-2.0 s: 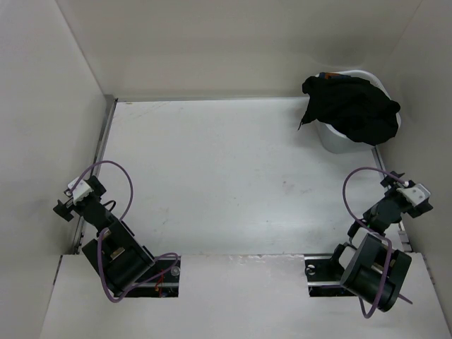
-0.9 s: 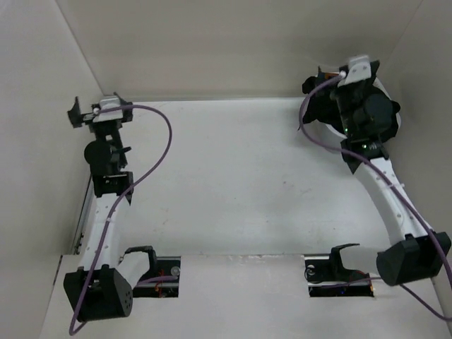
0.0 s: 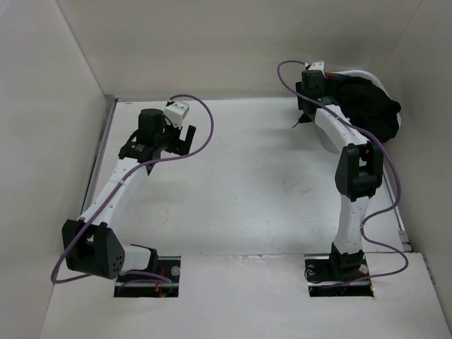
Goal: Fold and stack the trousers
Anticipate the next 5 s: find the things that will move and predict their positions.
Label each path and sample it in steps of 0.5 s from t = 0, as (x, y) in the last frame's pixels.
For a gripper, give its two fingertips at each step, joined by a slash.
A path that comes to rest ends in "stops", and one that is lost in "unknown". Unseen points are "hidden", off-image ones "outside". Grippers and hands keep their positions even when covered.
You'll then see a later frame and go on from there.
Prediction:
black trousers: (352, 107) (357, 107) (324, 63) (271, 82) (226, 106) (211, 116) (208, 191) (209, 201) (209, 201) (201, 178) (198, 171)
robot's left gripper: (165, 133)/(190, 144) (161, 133)/(186, 143) (139, 130)/(167, 136) (111, 146)/(142, 144) (105, 142)/(135, 138) (102, 140)/(133, 136) (96, 137)/(127, 132) (122, 139)/(151, 144) (180, 197)/(196, 214) (184, 194)/(185, 195) (167, 115)/(184, 133)
robot's right gripper: (310, 102)/(332, 100) (344, 93)/(346, 93) (348, 17)/(351, 18) outside (229, 9)/(231, 8) (163, 47)/(164, 43) (194, 41)/(195, 39) (232, 112)/(254, 114) (249, 178)/(270, 178) (247, 186)/(263, 187) (247, 143)/(265, 146)

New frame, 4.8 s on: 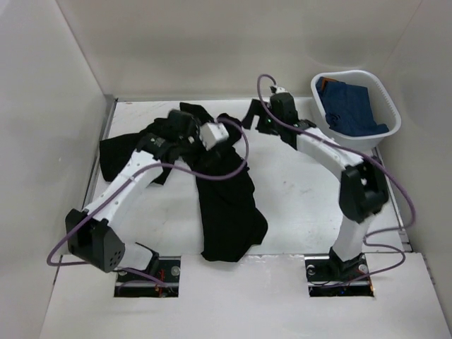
black trousers: (199, 172) (195, 170) (191, 165) (197, 160) (199, 161) (198, 161) (195, 153) (202, 155) (209, 160) (213, 166) (217, 168)
robot's left gripper: (194, 144)/(206, 165) (205, 215)/(213, 232) (193, 194)/(194, 195) (146, 136)/(148, 137) (133, 131)/(150, 147) (109, 191)/(128, 196) (107, 190)/(109, 190) (62, 148)/(64, 150) (98, 153)/(99, 155) (102, 152)/(103, 156) (81, 131)/(95, 146)
robot's right gripper: (240, 122)/(259, 126) (228, 125)/(244, 128) (244, 135)/(244, 135) (283, 160)/(283, 160) (291, 171)/(302, 177) (281, 171)/(297, 177) (293, 156)/(293, 156) (332, 135)/(332, 135) (331, 150)/(331, 150) (332, 169)/(332, 169) (331, 164)/(331, 164)

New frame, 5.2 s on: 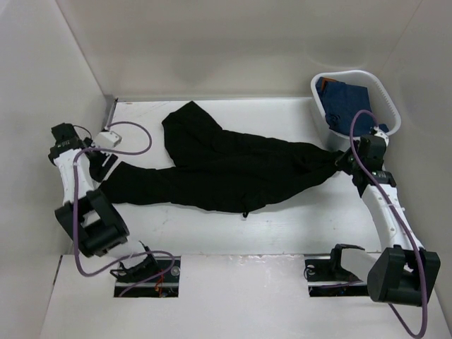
black trousers: (219, 167) (219, 167) (219, 167) (218, 166) (212, 148) (228, 162) (239, 176) (238, 193) (232, 195) (232, 195) (225, 196)
robot's left gripper: (89, 166)/(104, 176) (110, 186)/(119, 190) (104, 188)/(113, 192) (112, 192)/(113, 193) (74, 154)/(75, 155) (79, 180)/(81, 180) (86, 208)/(88, 209) (69, 204)/(79, 211) (73, 207)/(85, 218) (68, 200)/(87, 211) (100, 190)/(108, 200)
robot's right gripper: (338, 158)/(338, 158) (338, 155)/(338, 155) (337, 151)/(338, 151) (338, 150)/(339, 151) (347, 128)/(347, 129) (350, 171)/(350, 171) (354, 194)/(354, 194) (372, 190)/(375, 196) (319, 185)/(328, 191) (302, 216)/(306, 218) (291, 213)/(297, 214)

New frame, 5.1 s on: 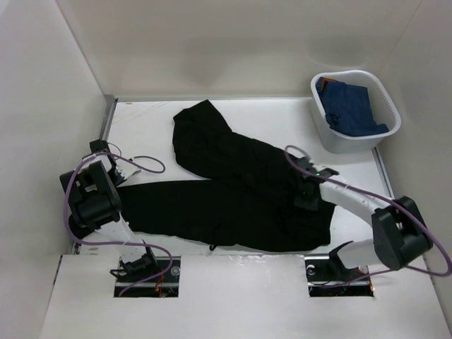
black trousers: (222, 196) (222, 196) (222, 196) (220, 197) (213, 198) (210, 198) (210, 198) (210, 198) (208, 196) (205, 194) (202, 194)
robot's left gripper: (102, 192)/(104, 195) (94, 155)/(108, 171) (169, 97)/(185, 109) (186, 129)/(189, 131) (150, 142)/(154, 145) (121, 124)/(139, 131) (130, 132)/(147, 136) (136, 128)/(143, 129) (133, 132)/(134, 132) (81, 111)/(83, 112) (84, 123)/(86, 123)
robot's right gripper: (300, 208)/(302, 209) (324, 191)/(331, 194) (329, 175)/(347, 182) (324, 177)/(334, 180) (317, 174)/(317, 174) (315, 171)/(317, 172) (315, 172)/(317, 172) (310, 171)/(325, 173) (310, 175)/(333, 175) (305, 185)/(327, 181) (294, 174)/(315, 169)

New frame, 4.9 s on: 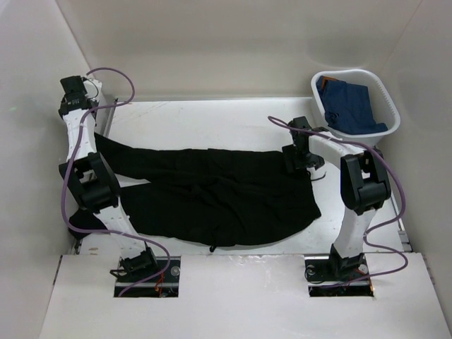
black trousers: (202, 194) (200, 193) (200, 192) (205, 181) (224, 165) (216, 178) (217, 181) (223, 185) (223, 185) (222, 184) (209, 174)
robot's left gripper: (83, 123)/(85, 123) (70, 132)/(72, 132) (65, 129)/(67, 130) (68, 115)/(70, 116) (93, 110)/(95, 111) (97, 174)/(99, 175) (91, 193)/(93, 194) (98, 221)/(109, 228) (96, 200)/(111, 209) (134, 193)/(139, 208) (117, 153)/(124, 168)
robot's right gripper: (294, 174)/(314, 169) (281, 162)/(300, 158) (297, 168)/(297, 168) (323, 135)/(323, 135) (340, 140)/(340, 140) (341, 151)/(341, 151) (344, 160)/(345, 161) (351, 159)/(363, 167) (338, 153)/(346, 158) (283, 178)/(287, 179) (279, 172)/(283, 173)

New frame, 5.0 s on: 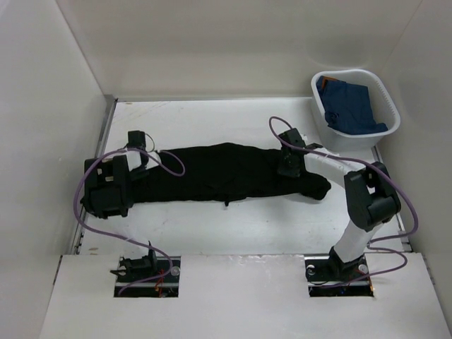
black trousers: (209, 174) (210, 167) (210, 167) (210, 167) (210, 167) (210, 167) (210, 166) (208, 165) (210, 165) (208, 164) (203, 163)
robot's left gripper: (116, 165)/(122, 179) (121, 150)/(129, 164) (120, 155)/(129, 168) (118, 154)/(128, 168) (117, 157)/(128, 170) (118, 159)/(128, 172) (115, 162)/(126, 175) (116, 161)/(127, 175) (117, 162)/(128, 176) (111, 162)/(123, 175) (98, 163)/(113, 175)
robot's right gripper: (280, 174)/(284, 175) (288, 165)/(300, 173) (311, 176)/(318, 197) (323, 176)/(327, 196) (318, 178)/(321, 200) (317, 182)/(319, 199) (322, 162)/(322, 162) (309, 142)/(310, 142) (311, 166)/(324, 184) (304, 162)/(316, 178) (308, 170)/(309, 170)

